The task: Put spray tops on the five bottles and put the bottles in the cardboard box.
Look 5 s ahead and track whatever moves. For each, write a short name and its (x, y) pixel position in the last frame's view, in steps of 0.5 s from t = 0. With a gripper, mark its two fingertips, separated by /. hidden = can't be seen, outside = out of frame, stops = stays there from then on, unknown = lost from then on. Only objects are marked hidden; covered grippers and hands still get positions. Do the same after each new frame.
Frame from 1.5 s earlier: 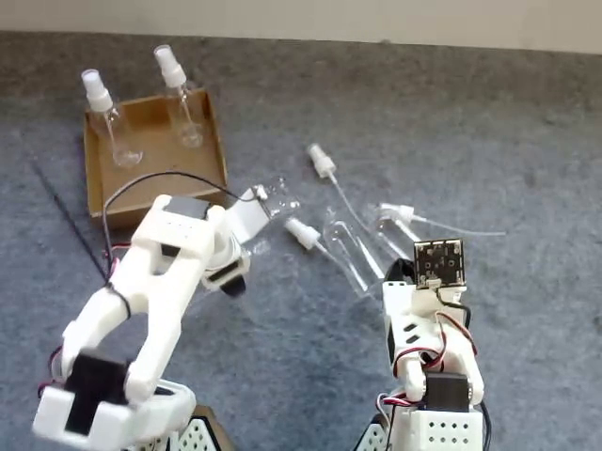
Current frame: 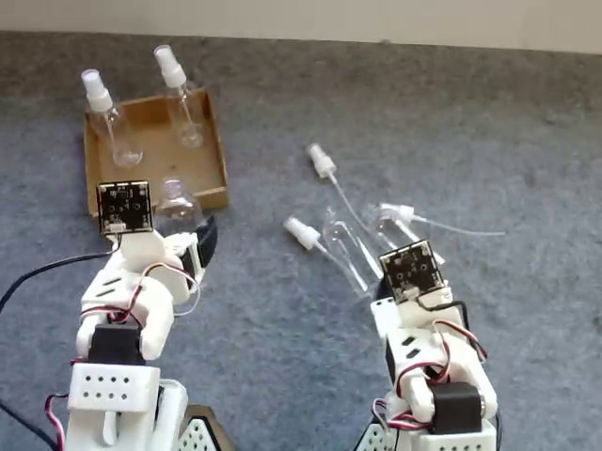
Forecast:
clear plastic bottle: (179, 222) (170, 221) (161, 220) (158, 220) (158, 220) (158, 220) (185, 225) (234, 249) (285, 284) (323, 298) (325, 297)
white spray top with tube: (310, 241) hidden hidden hidden hidden hidden (303, 177) (331, 177) (377, 179) (405, 179) (400, 182)
left gripper: (155, 222)/(213, 215) (147, 221)/(204, 214) (138, 221)/(195, 213) (134, 221)/(192, 212) (134, 221)/(193, 212) (134, 221)/(193, 212) (161, 222)/(219, 220) (211, 241)/(266, 252) (264, 269)/(316, 297) (303, 279)/(354, 315) (306, 278)/(357, 314)
right gripper: (379, 280)/(386, 276) (340, 261)/(353, 252) (301, 242)/(320, 228) (289, 239)/(309, 222) (293, 247)/(313, 229) (294, 239)/(310, 226) (296, 207)/(313, 195) (322, 186)/(346, 177) (364, 181)/(395, 177) (389, 179)/(425, 177) (383, 182)/(418, 181)

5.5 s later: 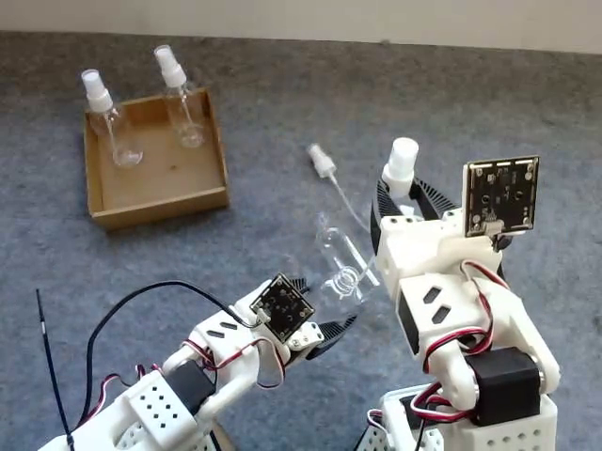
clear plastic bottle: (326, 298) (325, 297) (325, 297) (325, 297) (325, 297) (326, 299) (326, 301) (321, 291) (320, 289) (319, 284) (309, 268)
white spray top with tube: (396, 180) (383, 174) (381, 173) (379, 172) (379, 172) (379, 172) (381, 167) (382, 166) (380, 169) (347, 191) (334, 231)
left gripper: (307, 279)/(357, 315) (306, 278)/(357, 314) (306, 278)/(357, 314) (306, 278)/(357, 314) (306, 278)/(357, 314) (306, 279)/(357, 315) (306, 281)/(356, 317) (301, 271)/(354, 305) (300, 271)/(353, 303) (304, 262)/(355, 298) (294, 247)/(339, 287)
right gripper: (380, 180)/(414, 179) (367, 174)/(401, 172) (365, 173)/(399, 171) (363, 172)/(397, 170) (363, 172)/(397, 170) (363, 172)/(397, 170) (365, 167)/(399, 165) (366, 166)/(400, 163) (364, 170)/(399, 168) (334, 196)/(367, 192) (322, 241)/(356, 229)

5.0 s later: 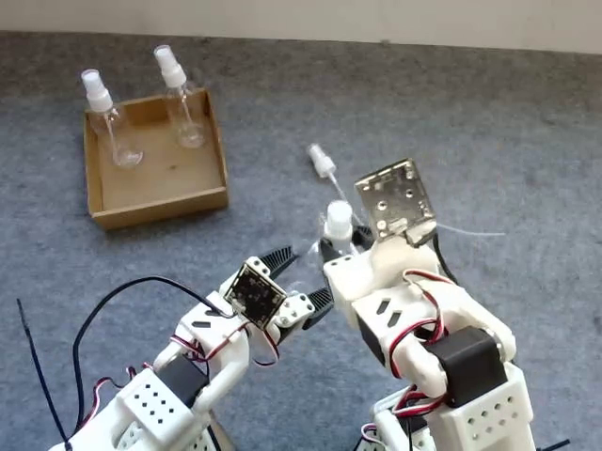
clear plastic bottle: (309, 268) (288, 245) (225, 210) (255, 230) (289, 248) (289, 253) (240, 230) (174, 194) (170, 176) (169, 158) (179, 134)
white spray top with tube: (334, 231) (308, 211) (221, 171) (250, 182) (290, 203) (278, 220) (221, 204) (151, 169) (155, 139) (160, 111) (170, 92)
left gripper: (294, 247)/(339, 287) (267, 228)/(323, 253) (198, 196)/(267, 192) (230, 214)/(296, 216) (263, 232)/(330, 242) (262, 235)/(331, 245) (213, 219)/(283, 218) (147, 192)/(218, 177) (145, 175)/(210, 164) (146, 156)/(205, 148) (157, 131)/(211, 124)
right gripper: (322, 241)/(356, 229) (333, 257)/(373, 237) (329, 270)/(357, 254) (303, 272)/(312, 268) (285, 295)/(293, 289) (301, 279)/(310, 274) (308, 271)/(316, 267) (308, 269)/(316, 266) (308, 269)/(316, 266) (307, 268)/(316, 265) (306, 262)/(313, 258)

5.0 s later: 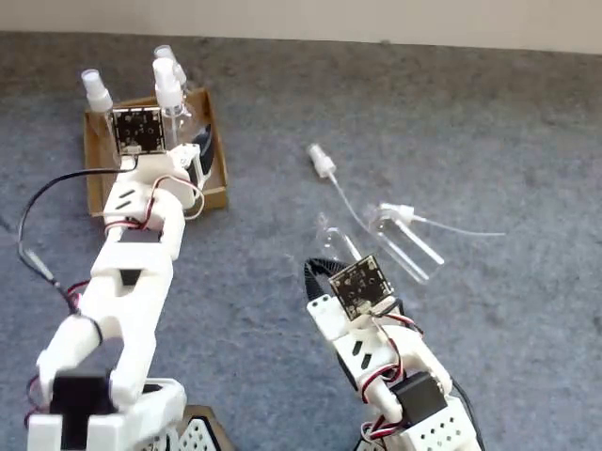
clear plastic bottle: (179, 134) (188, 138) (191, 139) (192, 141) (194, 143) (195, 148) (196, 152) stops
white spray top with tube: (170, 92) (179, 100) (182, 103) (183, 105) (184, 107) (186, 113) (187, 119) stops
left gripper: (157, 131)/(211, 124) (165, 133)/(215, 126) (168, 134)/(217, 128) (170, 135)/(218, 129) (171, 136)/(218, 130) (170, 139)/(221, 135) (168, 142)/(224, 141) (159, 175)/(216, 175) (150, 208)/(208, 209) (206, 242)/(261, 254) (249, 249)/(301, 267)
right gripper: (306, 262)/(313, 258) (305, 259)/(312, 255) (305, 258)/(312, 255) (305, 258)/(312, 255) (305, 258)/(312, 255) (305, 258)/(312, 255) (305, 258)/(312, 255) (308, 257)/(315, 253) (311, 256)/(318, 252) (385, 250)/(393, 247) (429, 268)/(437, 267)

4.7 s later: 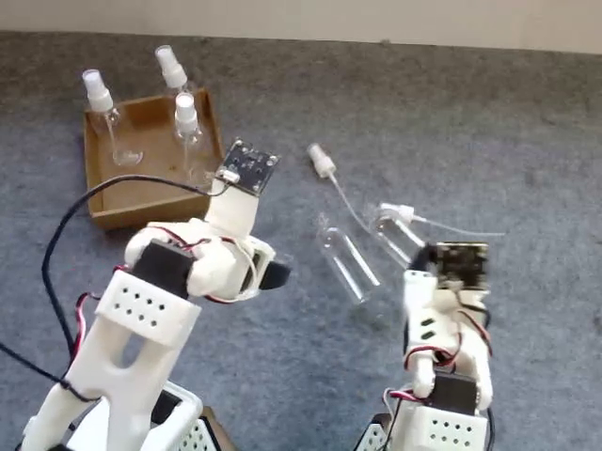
left gripper: (235, 256)/(289, 273) (258, 245)/(310, 263) (280, 235)/(331, 252) (285, 239)/(335, 240) (287, 238)/(338, 234) (288, 237)/(338, 231) (289, 237)/(339, 229) (289, 237)/(339, 228) (289, 237)/(339, 228) (294, 239)/(344, 231) (302, 242)/(351, 234)
right gripper: (422, 247)/(430, 244) (434, 282)/(442, 281) (446, 318)/(454, 319) (429, 313)/(437, 312) stops

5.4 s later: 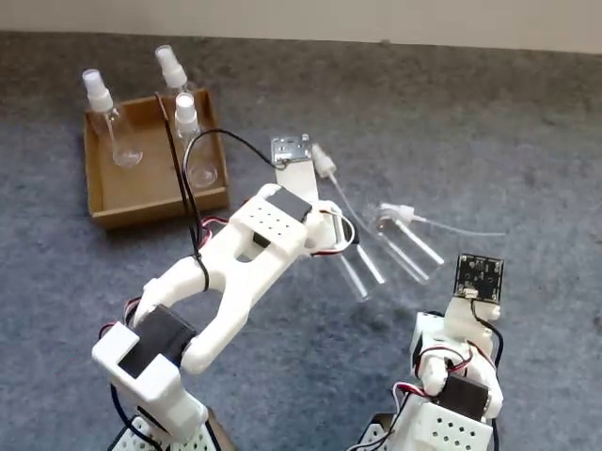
clear plastic bottle: (354, 256) (352, 257) (355, 256) (351, 258) (345, 255) (341, 255) (336, 256) (331, 257) (325, 258) (319, 259) (313, 259)
left gripper: (313, 243)/(359, 237) (319, 243)/(364, 232) (330, 251)/(375, 241) (326, 253)/(372, 244) (325, 249)/(366, 246) (320, 249)/(363, 245) (314, 249)/(360, 244) (309, 251)/(357, 244) (304, 254)/(351, 250) (299, 256)/(344, 255) (294, 256)/(334, 259)

